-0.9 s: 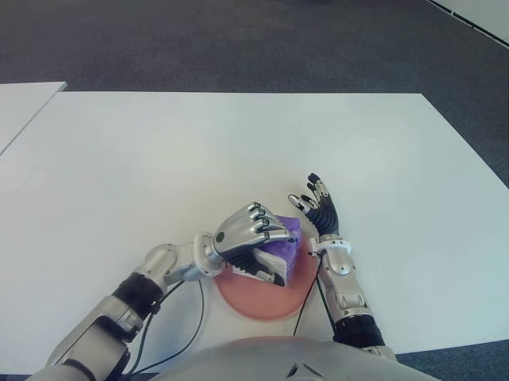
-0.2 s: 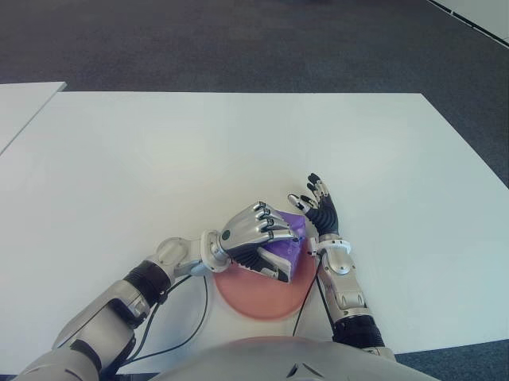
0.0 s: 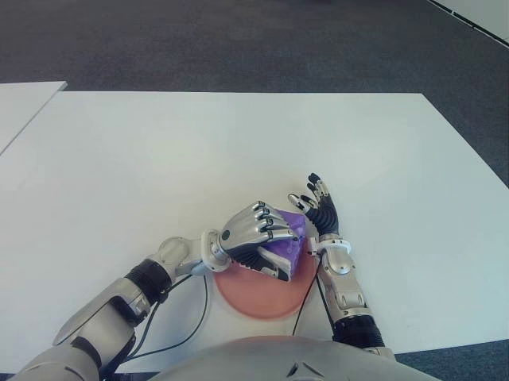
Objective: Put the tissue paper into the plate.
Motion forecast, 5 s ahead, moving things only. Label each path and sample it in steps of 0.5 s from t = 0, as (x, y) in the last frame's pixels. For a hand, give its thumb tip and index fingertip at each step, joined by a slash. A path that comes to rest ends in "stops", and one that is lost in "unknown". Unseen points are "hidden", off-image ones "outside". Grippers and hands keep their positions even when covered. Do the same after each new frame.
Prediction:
purple tissue pack: (273, 243) (269, 239) (264, 236) (255, 237) (242, 248) (238, 255) (240, 257) (241, 254) (243, 248) (242, 241) (242, 237)
pink round plate: (266, 268) (264, 265) (263, 262) (262, 260) (262, 260) (262, 260) (263, 260) (264, 258) (265, 255) (264, 252) (264, 250)
left robot hand: (287, 279)/(297, 238) (283, 275)/(293, 236) (279, 272)/(288, 233) (269, 271)/(285, 231) (251, 284)/(287, 236) (238, 294)/(287, 243) (240, 292)/(286, 240) (246, 286)/(288, 232) (251, 279)/(289, 222) (230, 211)/(242, 136) (190, 145)/(179, 69)

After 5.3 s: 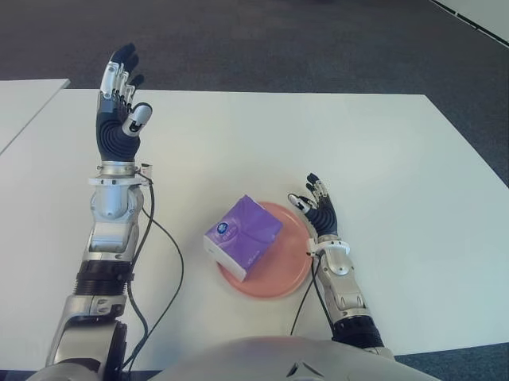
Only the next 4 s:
left robot hand: (148, 106)/(129, 47) (139, 99)/(115, 36) (164, 114)/(128, 73) (227, 173)/(198, 133) (231, 184)/(205, 146) (228, 191)/(202, 155) (223, 195)/(196, 164) (220, 196)/(192, 170) (216, 194)/(189, 171)

